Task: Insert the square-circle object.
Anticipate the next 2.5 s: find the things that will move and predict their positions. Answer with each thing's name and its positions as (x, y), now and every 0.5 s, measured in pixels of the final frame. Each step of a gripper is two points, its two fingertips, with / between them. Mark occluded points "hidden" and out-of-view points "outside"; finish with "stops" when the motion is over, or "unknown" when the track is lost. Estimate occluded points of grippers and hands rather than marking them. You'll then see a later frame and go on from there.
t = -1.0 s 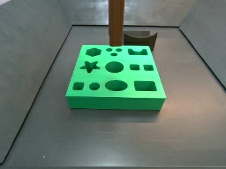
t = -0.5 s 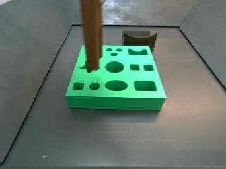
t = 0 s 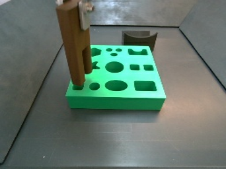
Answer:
brown square-circle peg: (76, 41) (82, 45) (83, 49) (84, 54) (81, 58) (75, 62)
green shape board: (116, 76) (116, 76) (116, 76) (116, 76) (114, 77) (111, 77)
robot gripper: (85, 29)/(67, 26) (90, 33)/(75, 28) (88, 39)/(79, 34) (86, 46)/(83, 39) (80, 52)/(81, 45) (72, 58)/(76, 50)

